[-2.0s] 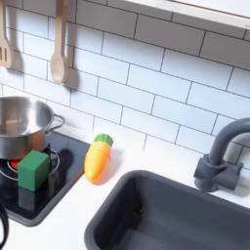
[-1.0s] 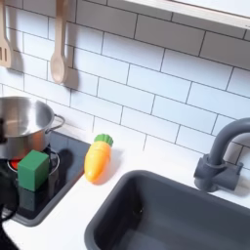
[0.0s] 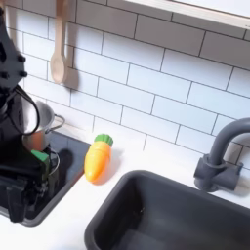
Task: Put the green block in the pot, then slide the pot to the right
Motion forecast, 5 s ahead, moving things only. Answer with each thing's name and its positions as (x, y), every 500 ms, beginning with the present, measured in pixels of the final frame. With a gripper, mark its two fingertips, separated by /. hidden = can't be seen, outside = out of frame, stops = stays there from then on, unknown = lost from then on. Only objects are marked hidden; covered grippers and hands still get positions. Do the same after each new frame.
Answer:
gripper: outside/(27, 210) outside/(33, 181) (1, 155)/(42, 165) (13, 143)/(51, 152) (13, 144)/(49, 152) (17, 146)/(51, 154) (20, 152)/(53, 160) (22, 160)/(54, 168) (26, 167)/(57, 176) (26, 171)/(56, 180) (31, 173)/(48, 178)

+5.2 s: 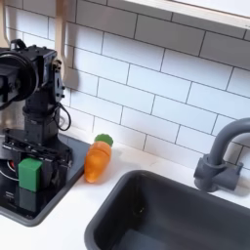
green block: (33, 171) (30, 165) (24, 146) (16, 119) (11, 110) (14, 116) (17, 121) (20, 125) (20, 125) (20, 125) (22, 130)
steel pot: (16, 128) (16, 128) (16, 128) (16, 128) (16, 128) (16, 128) (16, 128) (16, 128) (16, 128) (16, 128) (20, 131)
gripper: (32, 174)/(47, 178) (29, 162)/(45, 166) (26, 144)/(43, 149) (16, 115)/(33, 119) (8, 101)/(24, 105) (7, 92)/(22, 95) (4, 90)/(28, 95) outside/(27, 103) outside/(26, 111) (3, 112)/(31, 120) (10, 127)/(38, 135)

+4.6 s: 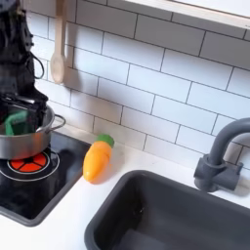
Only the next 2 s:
green block: (20, 125) (23, 131) (28, 137) (37, 145) (40, 150)
steel pot: (16, 128) (21, 132) (27, 138) (35, 145) (40, 150)
gripper: (7, 116)/(35, 123) (11, 129)/(39, 136) (20, 137)/(48, 144) (27, 144)/(55, 152) (31, 152)/(59, 160)

